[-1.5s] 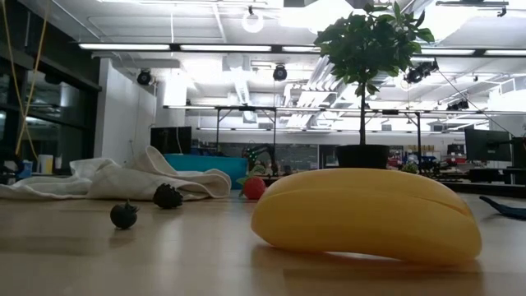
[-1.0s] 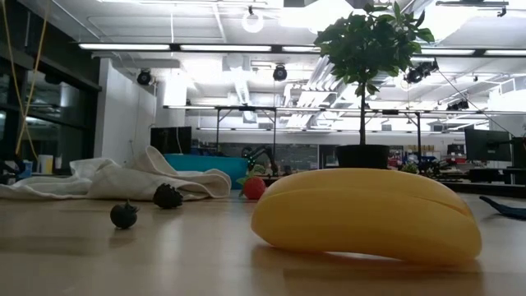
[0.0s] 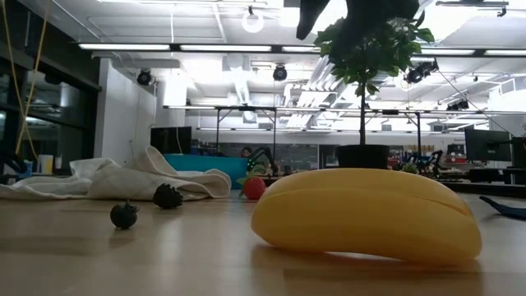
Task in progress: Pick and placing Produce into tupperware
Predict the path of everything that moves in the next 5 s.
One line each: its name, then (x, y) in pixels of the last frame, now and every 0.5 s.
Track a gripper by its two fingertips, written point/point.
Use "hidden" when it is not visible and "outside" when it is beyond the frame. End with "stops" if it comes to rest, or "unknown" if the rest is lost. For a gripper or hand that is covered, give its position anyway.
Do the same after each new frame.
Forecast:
red strawberry: (252, 187) (252, 187) (252, 187) (252, 187) (252, 187) (252, 187) (252, 187) (252, 187) (253, 188) (248, 178) (217, 124)
robot's right gripper: (301, 42)/(331, 58) (268, 33)/(302, 59) (246, 67)/(281, 88) (243, 119)/(271, 133) (246, 146)/(271, 154) (249, 173)/(272, 179) (237, 181)/(261, 187) (243, 188)/(267, 192) (247, 190)/(264, 193) (246, 189)/(261, 192) (203, 137)/(219, 145)

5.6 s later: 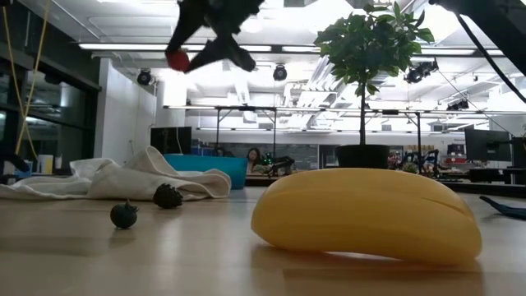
red strawberry: (178, 60) (165, 11) hidden hidden hidden hidden hidden hidden hidden hidden hidden
robot's right gripper: (169, 56)/(184, 70) (157, 4)/(169, 23) outside outside outside outside outside outside stops

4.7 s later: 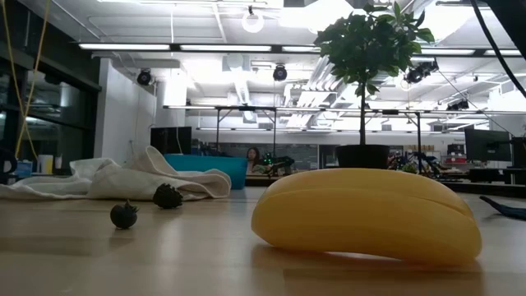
red strawberry: hidden hidden hidden hidden hidden (223, 84) (219, 117) (210, 144) (205, 149) hidden hidden
robot's left gripper: outside outside outside outside outside (230, 71)/(230, 71) (226, 118)/(226, 118) (218, 146)/(218, 146) (211, 148)/(212, 148) (215, 147)/(219, 146) (241, 116)/(243, 113)

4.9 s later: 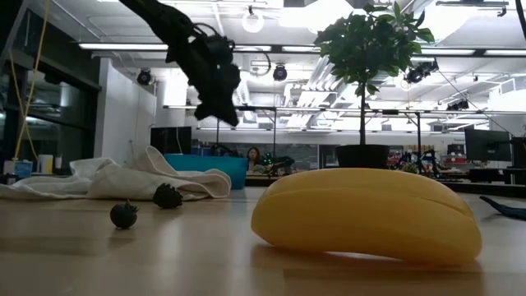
robot's left gripper: (236, 125)/(238, 123) (255, 105)/(255, 101) (262, 102)/(260, 98) (265, 104)/(261, 102) (270, 135)/(265, 133) (271, 148)/(267, 146) (284, 146)/(285, 144) (290, 151)/(293, 147) (288, 156)/(286, 155) (288, 159)/(284, 160) (288, 162)/(284, 164)
robot's right gripper: outside outside outside/(373, 1) (383, 40)/(397, 68) (367, 49)/(381, 75) (360, 55)/(373, 78) (362, 55)/(374, 79) (365, 53)/(376, 78) (370, 50)/(381, 76) stops

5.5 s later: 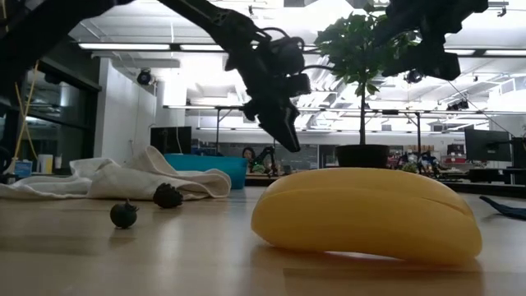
robot's left gripper: (298, 149)/(294, 150) (300, 160)/(296, 160) (296, 166)/(292, 166) (293, 169)/(288, 170) (288, 170)/(283, 171) (287, 172)/(281, 173) (283, 173)/(278, 173) (299, 143)/(298, 142) (297, 95)/(298, 84) (294, 70)/(293, 56) (285, 46)/(285, 31)
robot's right gripper: (370, 50)/(381, 76) (370, 50)/(381, 76) (371, 50)/(380, 76) (371, 50)/(380, 76) (371, 50)/(380, 76) (371, 50)/(380, 76) (370, 63)/(378, 83) (367, 104)/(376, 123) (367, 137)/(376, 148) (344, 164)/(353, 172) (320, 171)/(329, 177)

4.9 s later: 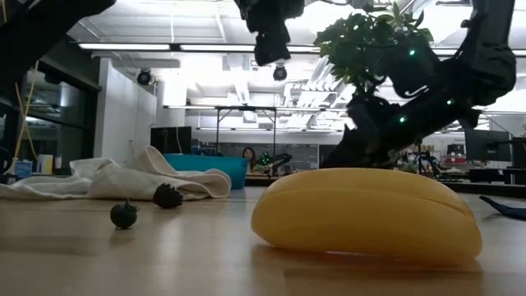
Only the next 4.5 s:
robot's left gripper: (287, 54)/(286, 40) (281, 5)/outside outside outside outside outside outside outside outside outside
robot's right gripper: (319, 169)/(328, 176) (318, 179)/(328, 181) (299, 185)/(309, 185) (290, 187)/(300, 187) (280, 187)/(291, 187) (285, 190)/(290, 190) (277, 177)/(282, 179) (253, 98)/(256, 104) (252, 35)/(254, 44) (262, 7)/(263, 16)

